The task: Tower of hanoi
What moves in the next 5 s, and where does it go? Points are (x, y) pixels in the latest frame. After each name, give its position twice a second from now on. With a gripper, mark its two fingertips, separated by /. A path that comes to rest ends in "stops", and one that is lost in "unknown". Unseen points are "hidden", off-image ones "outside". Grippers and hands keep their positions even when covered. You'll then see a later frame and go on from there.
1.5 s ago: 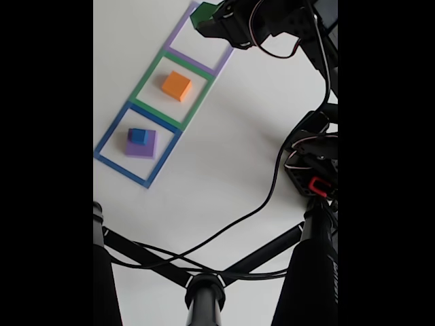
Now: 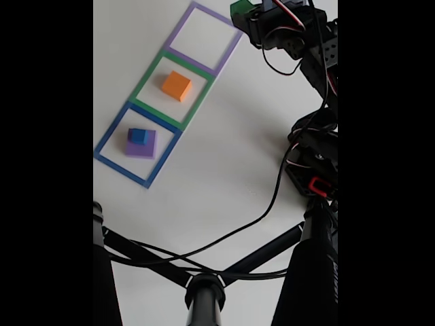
green cube: (243, 12) (231, 18) (220, 24) (211, 30) (210, 34) (209, 37) (209, 38) (209, 38) hidden hidden hidden
black robot gripper: (232, 18)/(254, 5) (222, 24)/(242, 12) (211, 30)/(230, 19) (201, 35)/(221, 25) (199, 38)/(219, 26) (197, 41)/(218, 28) (195, 38)/(219, 23) (205, 35)/(219, 21) (200, 64)/(211, 43) (191, 101)/(201, 72) (168, 126)/(178, 90)

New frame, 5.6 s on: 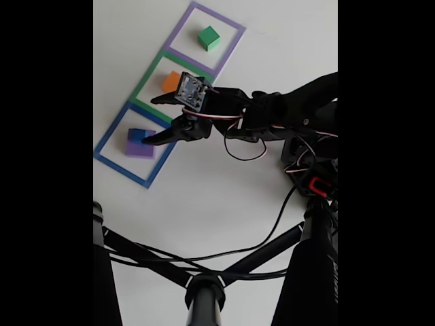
small blue cube: (138, 137) (138, 137) (138, 137) (138, 137) (138, 137) (138, 136) (140, 134) (137, 126) (128, 109) (177, 60) (207, 29)
black robot gripper: (141, 141)/(151, 101) (134, 152)/(141, 113) (128, 160)/(133, 120) (130, 162)/(135, 122) (132, 162)/(137, 124) (133, 153)/(138, 124) (134, 141)/(138, 124) (130, 134)/(134, 117) (121, 120)/(125, 101) (167, 71)/(178, 49) (197, 40)/(213, 17)

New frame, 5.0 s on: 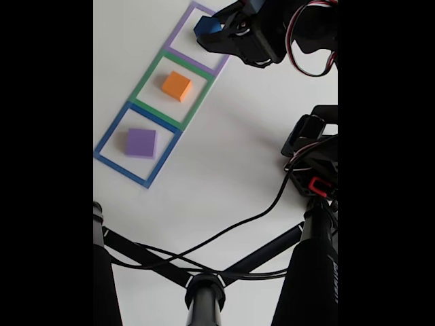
small blue cube: (207, 29) hidden hidden hidden (236, 15) (226, 18) (215, 20) (212, 23) (211, 27) (207, 31) (207, 31)
black robot gripper: (197, 40)/(213, 17) (230, 4)/(247, 0) (248, 0)/(266, 0) (246, 5)/(262, 2) (226, 20)/(243, 9) (216, 22)/(233, 13) (207, 25)/(223, 16) (204, 27)/(220, 18) (202, 30)/(217, 21) (200, 30)/(214, 19) (208, 20)/(223, 10)

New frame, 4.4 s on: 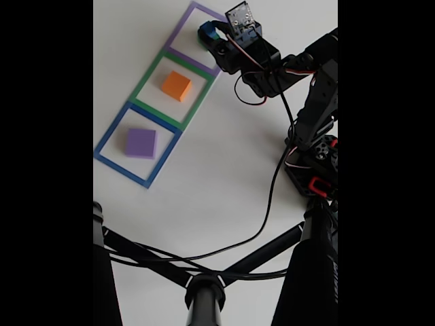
black robot gripper: (198, 32)/(213, 21) (206, 22)/(221, 11) (215, 12)/(229, 2) (231, 35)/(239, 24) (210, 69)/(224, 45) (181, 101)/(204, 63) (174, 101)/(197, 64) (170, 98)/(192, 63) (167, 98)/(189, 63) (165, 99)/(187, 65) (164, 100)/(186, 66)

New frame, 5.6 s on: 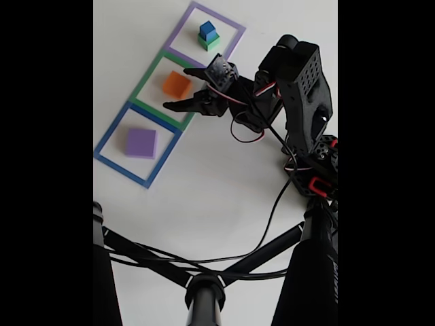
orange cube: (177, 86) (177, 86) (177, 84) (170, 78) (156, 61) (167, 88) (176, 105) (151, 124) (133, 139) (135, 139) (137, 141)
black robot gripper: (163, 105)/(184, 71) (167, 98)/(183, 73) (168, 95)/(183, 74) (162, 90)/(177, 67) (148, 75)/(165, 47) (160, 107)/(172, 67) (171, 126)/(179, 83) (146, 141)/(153, 106) (129, 154)/(134, 124) (131, 153)/(136, 124) (133, 154)/(137, 126)

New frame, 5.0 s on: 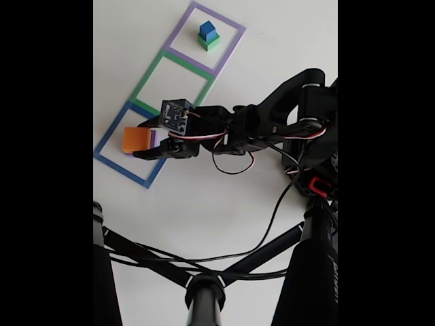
black robot gripper: (133, 154)/(137, 126) (135, 153)/(141, 125) (131, 152)/(137, 121) (126, 152)/(133, 117) (170, 96)/(179, 72) (213, 41)/(224, 27) (235, 12)/(253, 0) (224, 22)/(257, 0) (208, 36)/(233, 19) (197, 42)/(222, 26) (196, 41)/(219, 26)

